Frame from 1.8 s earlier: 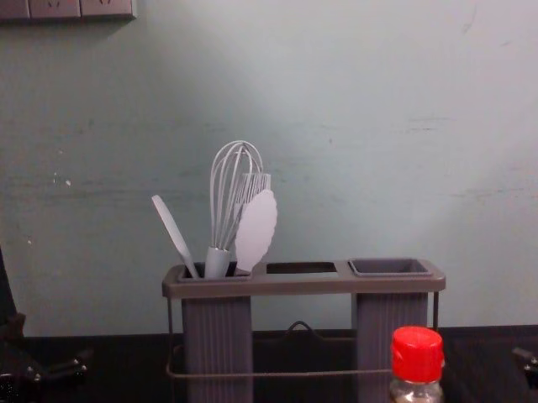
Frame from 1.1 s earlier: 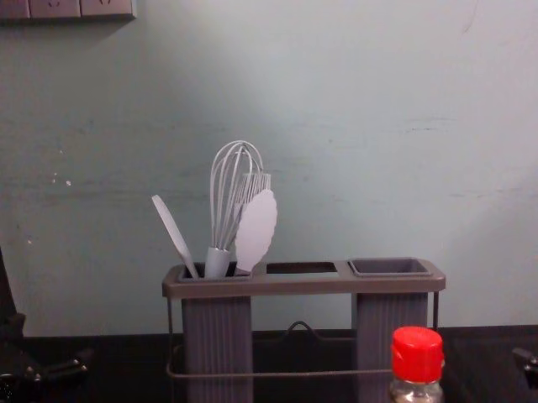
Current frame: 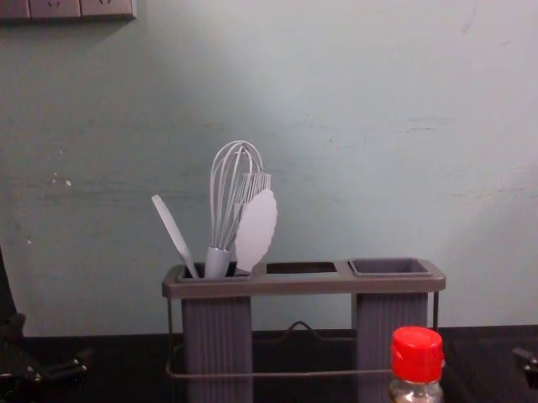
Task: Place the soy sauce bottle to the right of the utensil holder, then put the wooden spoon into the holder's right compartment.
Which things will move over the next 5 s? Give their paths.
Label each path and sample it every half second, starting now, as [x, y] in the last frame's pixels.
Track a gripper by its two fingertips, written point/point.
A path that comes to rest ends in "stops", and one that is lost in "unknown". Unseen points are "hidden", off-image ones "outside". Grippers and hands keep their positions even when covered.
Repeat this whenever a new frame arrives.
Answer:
glass soy sauce bottle with red cap: [417, 368] [417, 368] [417, 368] [417, 368] [417, 368] [417, 368] [417, 368] [417, 368] [418, 367] [425, 365] [467, 357]
right gripper: [517, 354]/[536, 323] [517, 354]/[536, 323] [521, 354]/[536, 324] [509, 369]/[536, 332] [498, 384]/[536, 340] [479, 395]/[529, 344] [429, 390]/[481, 337] [380, 380]/[434, 331] [363, 367]/[410, 329] [376, 348]/[406, 325] [418, 324]/[443, 304]

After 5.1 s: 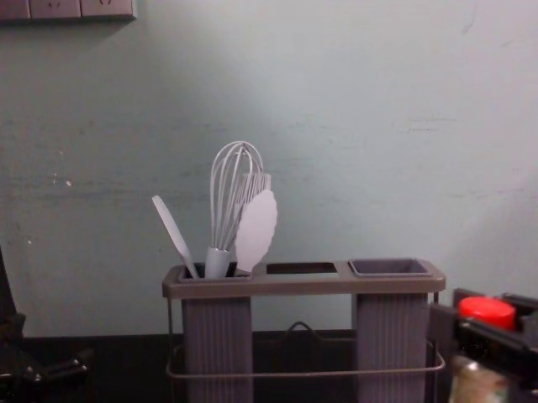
glass soy sauce bottle with red cap: [483, 355] [529, 350] [524, 343] [513, 337] [493, 337] [479, 339] stops
right gripper: [434, 321]/[458, 301] [504, 299]/[529, 282] [503, 276]/[526, 263] [485, 265]/[509, 258] [467, 264]/[491, 259] [454, 264]/[479, 257] [443, 263]/[479, 251] [432, 263]/[479, 246] [421, 263]/[479, 240] [376, 352]/[444, 313] [345, 401]/[419, 364]

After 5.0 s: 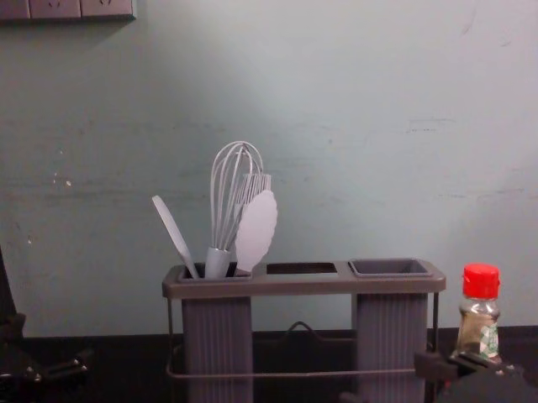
right gripper: [345, 401]/[419, 364] [334, 401]/[409, 370] [335, 401]/[410, 370] outside outside outside outside outside outside outside outside

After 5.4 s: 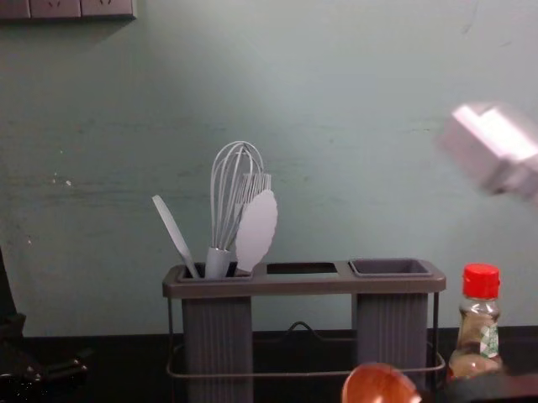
wooden spoon: [381, 388] [429, 336] [478, 284] [500, 263] [504, 262] [489, 250] [454, 200] [420, 144] [406, 147] [393, 150] [384, 167]
right gripper: [357, 401]/[420, 399] [390, 336]/[460, 319] [423, 269]/[499, 240] [439, 242]/[517, 208] [443, 240]/[521, 207] [424, 207]/[507, 176] [388, 141]/[465, 114] [366, 91]/[437, 69] [358, 90]/[428, 73] [351, 90]/[419, 77] [346, 108]/[413, 97]

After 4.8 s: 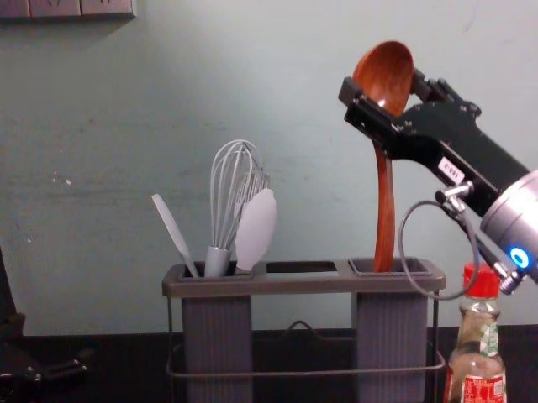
wooden spoon: [384, 151] [384, 191] [389, 213] [390, 228] [388, 254] [375, 264] stops
right gripper: [346, 90]/[414, 80] [346, 134]/[412, 123] [352, 157]/[416, 146] [354, 172]/[419, 161] [351, 178]/[417, 161] [367, 154]/[437, 138] [417, 120]/[493, 98] [457, 129]/[531, 99] [514, 155]/[536, 128] outside outside

